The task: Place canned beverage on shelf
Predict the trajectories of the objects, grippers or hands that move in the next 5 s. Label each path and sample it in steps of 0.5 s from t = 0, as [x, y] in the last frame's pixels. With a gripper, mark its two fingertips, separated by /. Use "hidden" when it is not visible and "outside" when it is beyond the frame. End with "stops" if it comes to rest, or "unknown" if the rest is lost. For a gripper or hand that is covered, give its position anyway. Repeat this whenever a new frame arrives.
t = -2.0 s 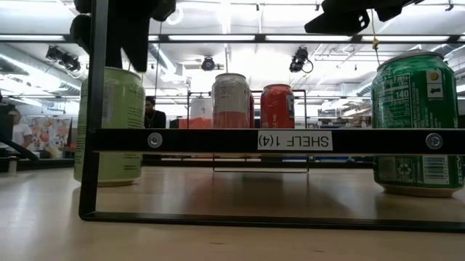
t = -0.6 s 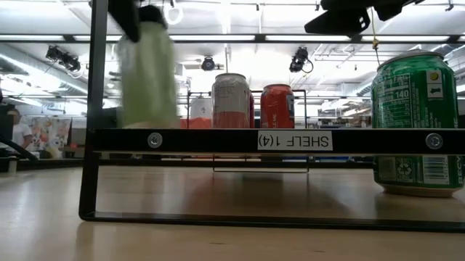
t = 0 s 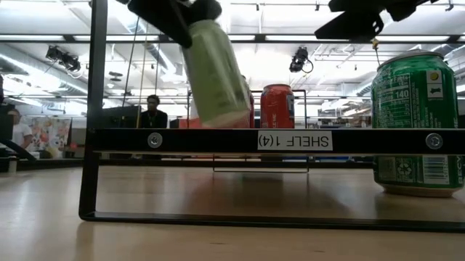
light green can: [215, 75] [215, 92] [211, 97] [211, 97] [211, 97] [212, 97] [216, 98] [226, 100] [230, 102] stops
robot's left gripper: [217, 52]/[192, 45] [218, 72]/[194, 67] [222, 70]/[195, 70] [223, 45]/[214, 30] [183, 53]/[191, 30] [191, 89]/[201, 85] [201, 88]/[199, 91] [204, 84]/[202, 91] [203, 72]/[203, 69] [213, 63]/[216, 53] [210, 83]/[212, 83]
robot's right gripper: [328, 9]/[316, 36] [327, 5]/[316, 34] [327, 7]/[315, 33] [327, 5]/[315, 33] [328, 1]/[316, 31] stops

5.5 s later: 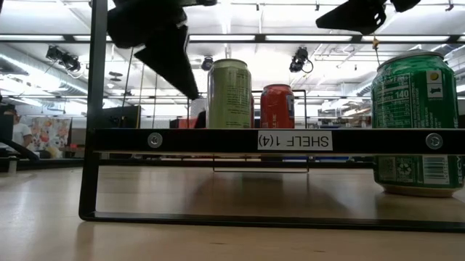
robot's left gripper: [195, 93]/[195, 98] [208, 93]/[219, 91] [212, 98]/[224, 97] [217, 60]/[221, 52] [176, 72]/[175, 77] [191, 67]/[191, 69] [192, 67]/[193, 68] [193, 67]/[194, 67] [196, 12]/[191, 13] [178, 10]/outside [174, 38]/[168, 32]
robot's right gripper: outside/[317, 25] outside/[315, 22] outside/[315, 21] [322, 17]/[316, 42] [277, 75]/[289, 86] [259, 82]/[266, 96] [247, 87]/[254, 103] [246, 80]/[252, 99] [295, 45]/[290, 66] [385, 27]/[353, 61] [414, 74]/[375, 93]

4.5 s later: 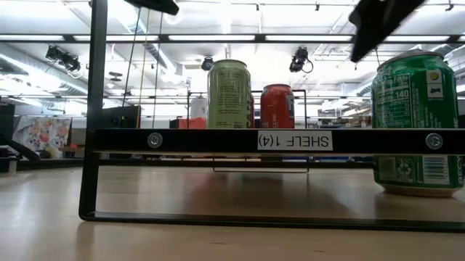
dark green soda can: [416, 124] [416, 124] [398, 115] [372, 106] [334, 105] [296, 103] [280, 105] stops
robot's left gripper: [178, 10]/outside [174, 38]/[168, 32] [175, 40]/[170, 32] [177, 43]/[174, 36] [179, 45]/[177, 39] [179, 45]/[177, 39] [179, 45]/[177, 39] [179, 45]/[177, 39] [178, 60]/[171, 53] [180, 75]/[174, 71] [171, 89]/[162, 87]
robot's right gripper: [385, 27]/[353, 61] [414, 74]/[375, 93] [417, 111]/[382, 118] [372, 87]/[358, 90] [291, 64]/[300, 75] [277, 86]/[289, 94] [274, 96]/[286, 103] [274, 97]/[287, 106] [279, 85]/[290, 96] [298, 60]/[301, 75] [346, 42]/[335, 56]

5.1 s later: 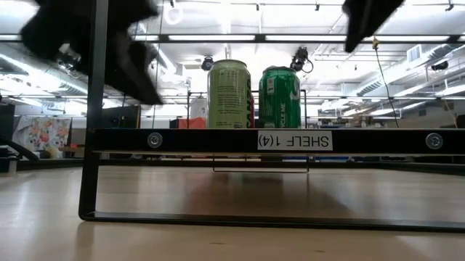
slim silver and blue can: hidden hidden hidden hidden hidden [447, 104] [366, 63] [321, 66] [309, 83] [299, 89] [297, 90]
robot's left gripper: [166, 102]/[156, 103] [175, 103]/[170, 102] [177, 102]/[175, 99] [177, 102]/[176, 100] [177, 102]/[176, 100] [178, 101]/[176, 99] [177, 97]/[174, 94] stops
robot's right gripper: [361, 38]/[346, 53] outside/[403, 39] outside outside outside [456, 87]/[445, 93] [364, 36]/[363, 57] [316, 31]/[315, 53] [309, 60]/[307, 71] [293, 60]/[297, 72] [303, 18]/[307, 38]

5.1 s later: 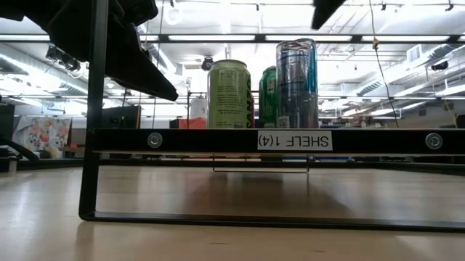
pinkish red soda can: hidden hidden hidden hidden hidden hidden hidden [437, 36] [376, 28] [347, 52] [335, 67]
robot's left gripper: [177, 97]/[175, 92] [173, 96]/[168, 90] [174, 97]/[169, 93] [172, 98]/[167, 94] [172, 99]/[167, 94] [172, 99]/[167, 95] [172, 99]/[167, 95] [170, 101]/[164, 97] stops
robot's right gripper: [314, 9]/[314, 30] outside outside outside outside outside outside outside/[434, 64] [410, 14]/[371, 52] [375, 40]/[347, 71] [354, 50]/[343, 83]

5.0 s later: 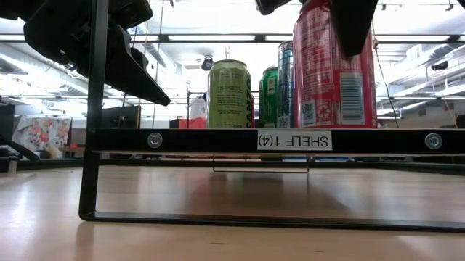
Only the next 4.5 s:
pinkish red soda can: [335, 67] [331, 65] [333, 68] [332, 68] [331, 67] [331, 67] [329, 66] [320, 63] [297, 59] [286, 57]
black metal-framed shelf: [276, 138] [276, 138] [276, 138] [276, 138] [276, 138] [276, 138] [276, 138] [275, 138] [266, 137] [262, 136]
robot's right gripper: [354, 50]/[343, 83] [331, 23]/[327, 66] [330, 22]/[327, 59] [303, 11]/[310, 47] outside/[306, 2] outside/[353, 17] [377, 35]/[346, 64] [399, 4]/[361, 59] outside/[335, 8] outside

